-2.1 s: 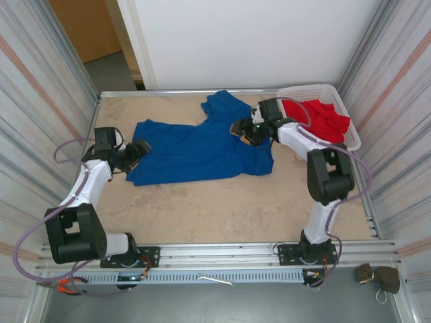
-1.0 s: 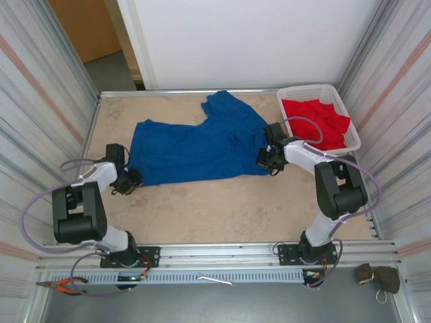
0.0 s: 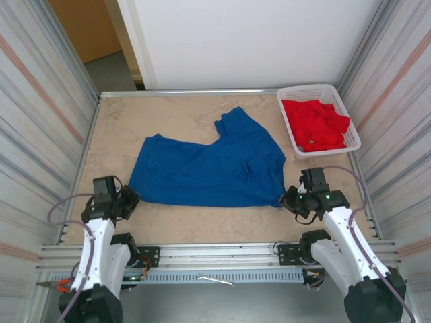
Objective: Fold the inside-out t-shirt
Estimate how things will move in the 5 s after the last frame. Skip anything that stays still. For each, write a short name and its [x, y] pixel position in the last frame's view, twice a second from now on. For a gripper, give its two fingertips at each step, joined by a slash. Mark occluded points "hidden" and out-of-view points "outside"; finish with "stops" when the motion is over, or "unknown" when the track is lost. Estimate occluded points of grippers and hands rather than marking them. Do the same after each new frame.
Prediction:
blue t-shirt: [212, 168] [212, 169] [212, 169] [212, 170] [212, 170] [212, 170] [212, 170] [212, 169] [212, 169] [209, 170] [206, 178]
robot's left gripper: [139, 198]/[139, 198] [124, 177]/[134, 165] [146, 134]/[160, 129] [148, 141]/[163, 139] [148, 141]/[162, 139] [144, 140]/[159, 136] [146, 139]/[161, 136] [158, 139]/[158, 139] [154, 130]/[154, 130] [148, 138]/[148, 138] [141, 154]/[141, 154]
robot's right gripper: [282, 202]/[283, 203] [278, 170]/[288, 177] [251, 112]/[262, 117] [243, 110]/[254, 112] [237, 110]/[249, 112] [233, 110]/[238, 111] [239, 113]/[239, 113] [240, 103]/[240, 103] [248, 101]/[249, 101] [258, 114]/[258, 114] [254, 147]/[254, 147]

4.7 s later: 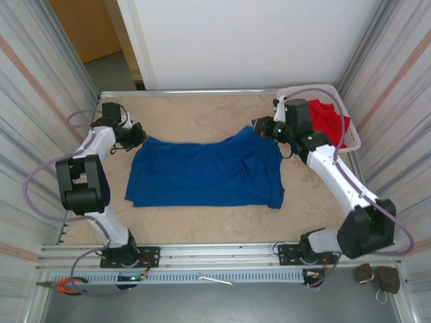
blue t-shirt: [207, 172] [205, 182] stops
robot's left gripper: [146, 139]/[146, 139] [139, 165]/[139, 165] [133, 167]/[141, 157] [141, 158]/[151, 149] [141, 159]/[151, 149] [141, 158]/[151, 149] [142, 154]/[152, 145] [142, 154]/[152, 145] [151, 160]/[162, 152] [142, 168]/[153, 160] [139, 156]/[150, 148]
robot's right gripper: [256, 124]/[256, 124] [257, 170]/[257, 170] [266, 172]/[280, 177] [239, 163]/[252, 164] [240, 163]/[241, 163] [222, 198]/[230, 197] [247, 167]/[253, 169] [244, 197]/[247, 197] [239, 168]/[241, 169] [245, 187]/[247, 188] [245, 163]/[260, 169]

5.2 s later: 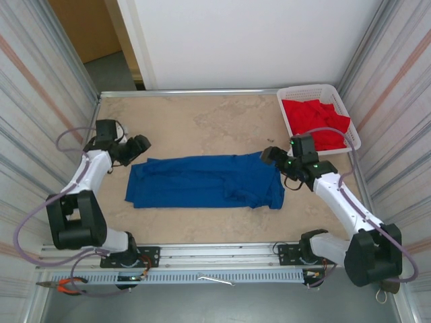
blue t-shirt: [205, 182] [205, 182] [210, 180] [215, 177] [216, 176] [207, 177] [198, 179] [191, 178] stops
robot's left gripper: [137, 155]/[149, 146] [142, 171]/[153, 162] [142, 172]/[154, 162] [148, 174]/[160, 164] [164, 176]/[177, 169] [169, 173]/[181, 165] [169, 172]/[181, 164] [137, 148]/[148, 137] [191, 168]/[204, 164] [183, 183]/[195, 176] [164, 168]/[178, 162]
robot's right gripper: [264, 157]/[282, 167] [266, 173]/[284, 183] [259, 177]/[266, 179] [279, 160]/[279, 161] [246, 158]/[246, 159] [204, 166]/[205, 166] [181, 164]/[187, 165] [181, 162]/[198, 162] [226, 156]/[239, 162] [218, 164]/[229, 169] [218, 165]/[230, 170]

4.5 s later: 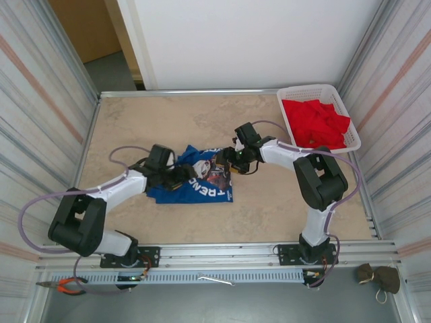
blue t-shirt: [191, 177] [191, 177] [191, 177] [191, 177] [191, 176] [193, 177] [198, 177] [202, 178] [207, 177] [212, 175] [213, 175]
robot's left gripper: [182, 183]/[194, 176] [165, 167]/[179, 162] [186, 161]/[200, 163] [160, 148]/[166, 147] [158, 170]/[174, 165] [170, 185]/[174, 184] [141, 194]/[154, 183] [169, 191]/[183, 181] [179, 158]/[193, 149] [177, 135]/[191, 128] [182, 207]/[196, 204]
robot's right gripper: [218, 164]/[229, 169] [218, 165]/[230, 170] [218, 164]/[229, 169] [224, 169]/[224, 169] [224, 168]/[224, 168] [223, 168]/[224, 168] [230, 169]/[230, 169] [236, 173]/[236, 173] [234, 198]/[243, 201] [248, 175]/[259, 179] [240, 199]/[251, 201]

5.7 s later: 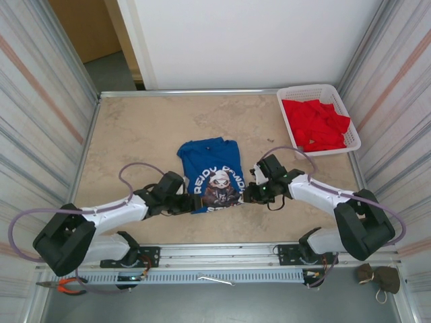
blue t-shirt: [213, 175] [215, 172] [213, 178] [213, 178] [213, 178] [213, 178] [213, 178] [213, 178] [213, 163] [215, 145] [217, 152]
robot's left gripper: [190, 208]/[201, 205] [189, 193]/[189, 193] [176, 205]/[184, 201] [186, 176]/[199, 171] [181, 176]/[194, 171] [178, 147]/[194, 143] [186, 155]/[199, 152] [197, 153]/[201, 151] [199, 145]/[199, 145] [199, 97]/[200, 96] [203, 156]/[203, 156]
robot's right gripper: [244, 199]/[247, 199] [251, 196]/[251, 196] [250, 208]/[258, 210] [231, 185]/[235, 186] [232, 180]/[241, 183] [235, 149]/[249, 155] [220, 153]/[233, 156] [222, 153]/[223, 154] [227, 143]/[227, 144] [233, 98]/[234, 99] [230, 156]/[230, 156]

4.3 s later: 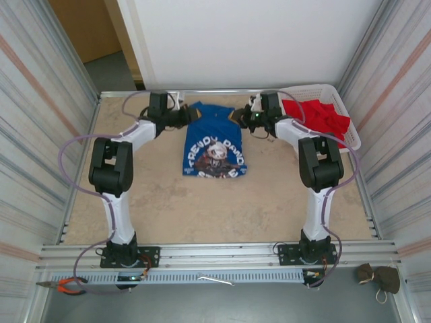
blue t-shirt: [214, 142] [216, 149] [219, 156] [220, 156] [220, 154] [221, 154] [223, 154] [213, 150] [146, 135] stops
robot's left gripper: [199, 116]/[200, 115] [200, 116]/[201, 116] [199, 164]/[200, 163] [202, 150]/[203, 150] [191, 140]/[202, 138] [183, 154]/[194, 150] [196, 157]/[204, 153] [189, 150]/[189, 150] [113, 135]/[123, 126] [114, 136]/[133, 126] [132, 163]/[155, 162]
robot's right gripper: [230, 117]/[230, 118] [233, 115]/[233, 115] [233, 161]/[233, 161] [236, 146]/[237, 146] [240, 136]/[247, 140] [230, 147]/[235, 149] [233, 146]/[240, 149] [250, 144]/[257, 148] [259, 151]/[270, 158] [291, 145]/[312, 156] [298, 147]/[320, 154]

